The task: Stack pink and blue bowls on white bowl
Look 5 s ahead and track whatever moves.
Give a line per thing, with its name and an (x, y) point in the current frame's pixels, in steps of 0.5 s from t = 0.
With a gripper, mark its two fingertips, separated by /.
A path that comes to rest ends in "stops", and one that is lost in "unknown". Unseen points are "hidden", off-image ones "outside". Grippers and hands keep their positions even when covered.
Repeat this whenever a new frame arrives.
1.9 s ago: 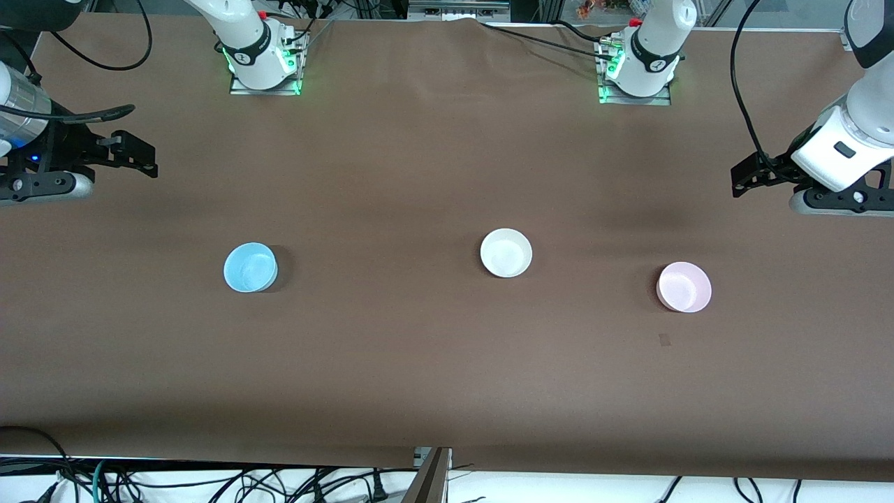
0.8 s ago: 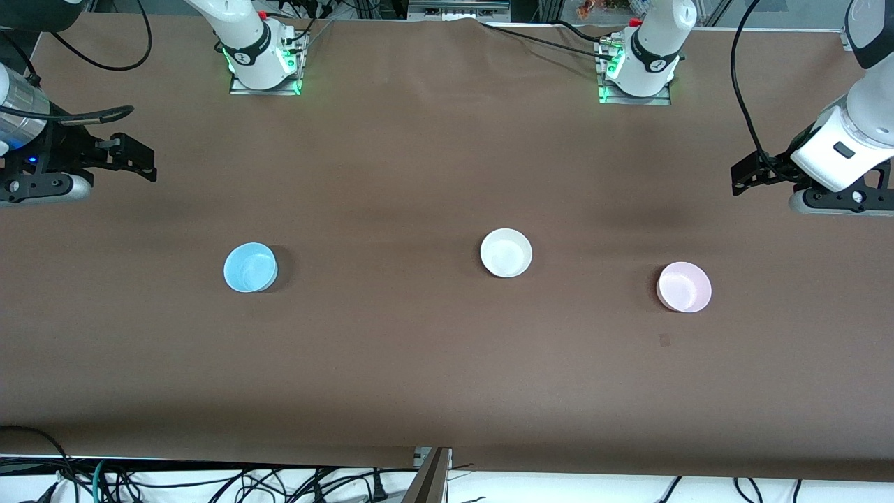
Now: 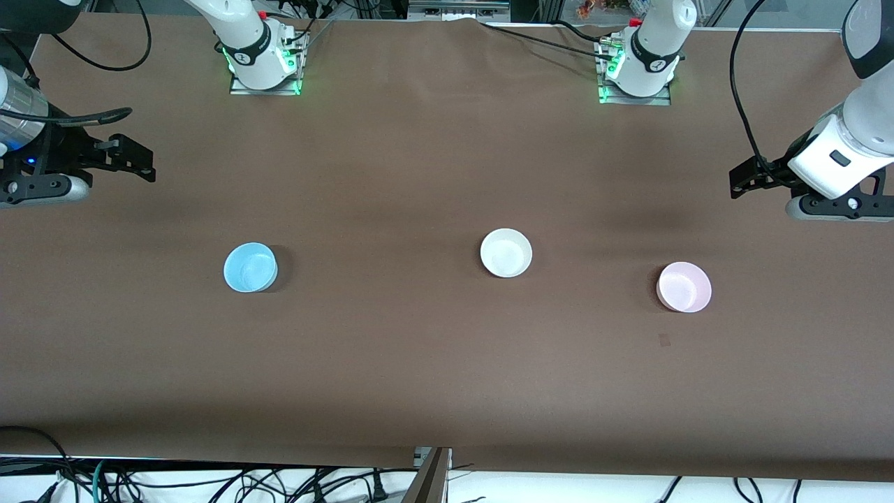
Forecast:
robot's left gripper: (734, 193)/(789, 195) (733, 189)/(787, 190) (736, 186)/(791, 187) (735, 205)/(786, 207) (758, 241)/(805, 244) (726, 291)/(768, 297) (708, 288)/(747, 300) (699, 293)/(735, 307) (702, 297)/(714, 302) (709, 300)/(710, 300) (697, 288)/(698, 288)
robot's right gripper: (92, 182)/(150, 177) (93, 182)/(151, 177) (95, 183)/(152, 178) (95, 183)/(152, 178) (95, 183)/(152, 178) (95, 183)/(152, 178) (90, 183)/(148, 178) (90, 183)/(148, 178) (94, 189)/(151, 185) (119, 219)/(172, 214) (133, 243)/(181, 241)

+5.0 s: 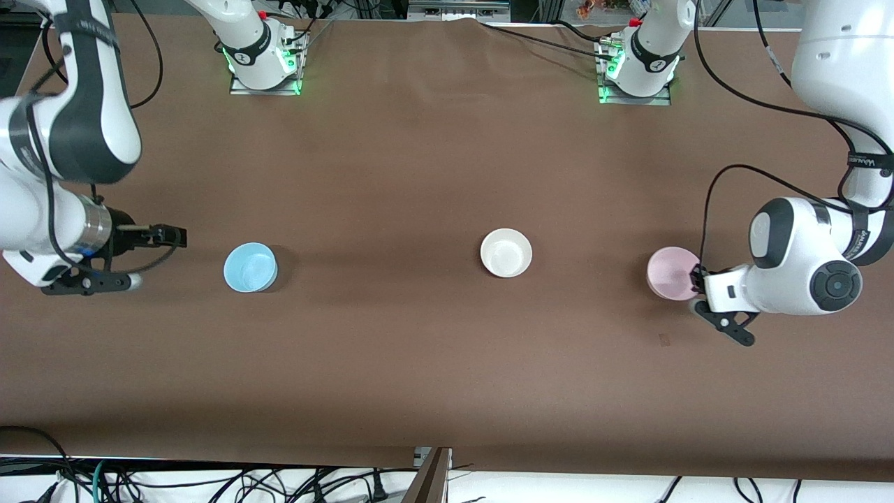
pink bowl: (675, 272) (576, 250) (515, 238) (510, 242) (507, 247) stops
blue bowl: (250, 267) (250, 267) (250, 267) (250, 267) (250, 267) (250, 267) (250, 267) (250, 267) (252, 268) (255, 269) (285, 262)
robot's left gripper: (695, 287)/(696, 288) (599, 259)/(600, 260) (536, 244)/(537, 244) (530, 252)/(531, 252) (530, 253)/(531, 254) (528, 254)/(529, 255) (529, 255)/(530, 255) (527, 256)/(528, 257) (522, 255)/(530, 258) (529, 242)/(564, 255) (627, 239)/(677, 246)
robot's right gripper: (133, 244)/(182, 242) (159, 259)/(201, 258) (171, 259)/(210, 261) (184, 265)/(221, 267) (193, 268)/(228, 271) (200, 270)/(234, 273) (209, 270)/(233, 272) (216, 270)/(235, 271) (221, 269)/(235, 270) (228, 268)/(229, 268) (259, 265)/(259, 265)

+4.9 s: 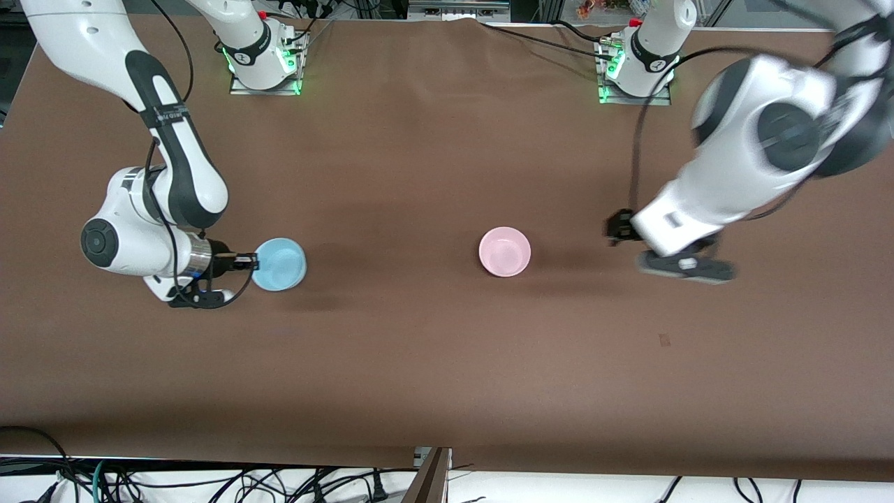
blue bowl: (278, 264) (342, 249) (441, 231) (489, 235) (507, 238) (507, 241) (508, 247) stops
robot's left gripper: (611, 241)/(660, 249) (717, 196)/(775, 202) (734, 185)/(793, 191) stops
robot's right gripper: (252, 266)/(253, 266) (319, 250)/(320, 250) (414, 231)/(415, 231) (466, 233)/(467, 233) (482, 233)/(483, 233) (482, 236)/(483, 236) stops

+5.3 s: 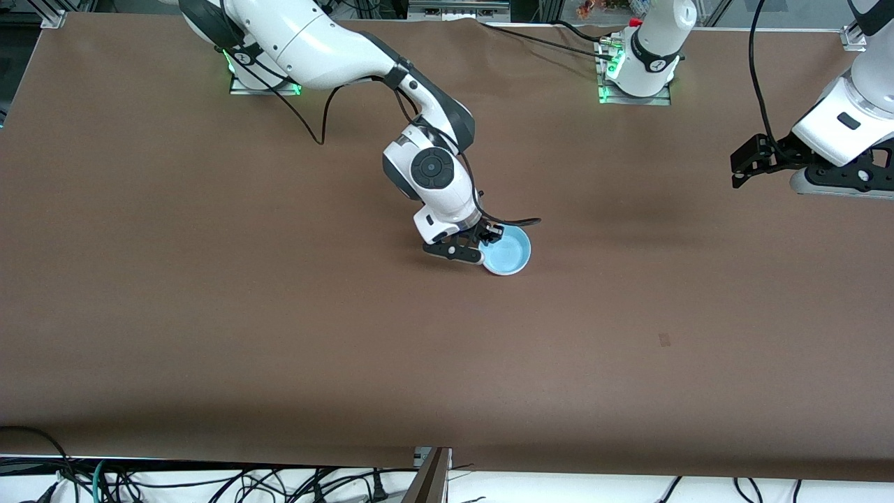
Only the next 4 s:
robot's right gripper: (477, 242)/(485, 243) (450, 235)/(486, 243) (360, 259)/(404, 256) (225, 243)/(274, 233) (133, 197)/(191, 193) (86, 163)/(148, 162) (93, 154)/(153, 152) stops

